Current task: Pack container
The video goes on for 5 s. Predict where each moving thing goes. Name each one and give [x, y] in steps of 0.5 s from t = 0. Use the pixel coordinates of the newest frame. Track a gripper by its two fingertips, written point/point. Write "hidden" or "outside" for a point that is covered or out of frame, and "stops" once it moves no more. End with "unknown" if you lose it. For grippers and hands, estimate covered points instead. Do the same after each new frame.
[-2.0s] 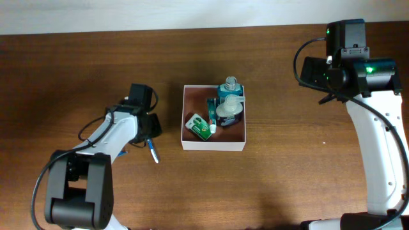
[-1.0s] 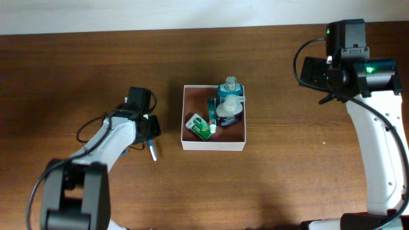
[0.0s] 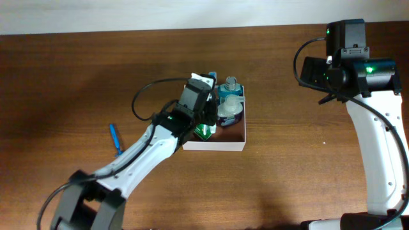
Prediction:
blue and white toothbrush: [209, 103] [205, 111] [203, 118] stops
blue disposable razor: [116, 141] [116, 141] [116, 141] hidden hidden hidden [116, 141] [116, 141] [119, 132] [126, 112] [133, 91]
robot's left gripper: [209, 102]/[210, 102] [206, 106]/[207, 106] [201, 109]/[209, 110] [167, 93]/[177, 93] [90, 114]/[99, 109] [105, 139]/[112, 134] [109, 142]/[120, 136] [113, 145]/[123, 139] [117, 143]/[119, 142] [116, 136]/[117, 135] [135, 91]/[137, 90]

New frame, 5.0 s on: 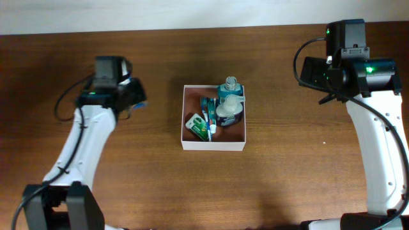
blue disposable razor: [133, 91] [179, 93] [202, 105] [203, 112] [204, 115] [204, 110] stops
robot's left gripper: [135, 91]/[137, 90] [181, 92]/[183, 92] [204, 104]/[206, 104] [203, 111]/[205, 111] [201, 114]/[207, 114] [197, 104]/[206, 104] [143, 93]/[152, 91] [127, 98]/[156, 90] stops
robot's right gripper: [310, 74]/[349, 80] [310, 74]/[349, 80] [310, 74]/[349, 80] [310, 74]/[349, 80] [310, 74]/[349, 80] [310, 74]/[349, 80] [310, 74]/[349, 80] [310, 74]/[349, 80] [310, 74]/[349, 80] [332, 54]/[376, 65] [331, 101]/[371, 108]

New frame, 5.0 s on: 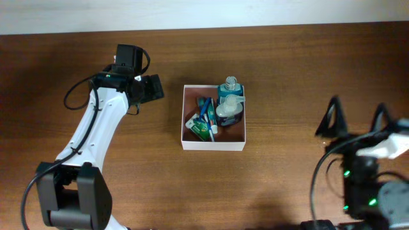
robot's left gripper: [127, 98]/[156, 90] [127, 98]/[156, 90] [127, 98]/[156, 90] [127, 98]/[156, 90] [127, 98]/[156, 90] [127, 98]/[156, 90] [127, 98]/[156, 90] [123, 116]/[153, 107] [121, 152]/[149, 143] [118, 169]/[146, 160] [109, 156]/[141, 151]
robot's right gripper: [331, 101]/[371, 108] [306, 124]/[341, 125] [298, 130]/[331, 131] [284, 139]/[317, 136] stops

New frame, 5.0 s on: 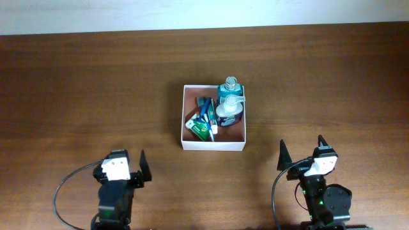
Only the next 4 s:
robot's left gripper: [110, 156]/[142, 152] [92, 151]/[126, 144] stops

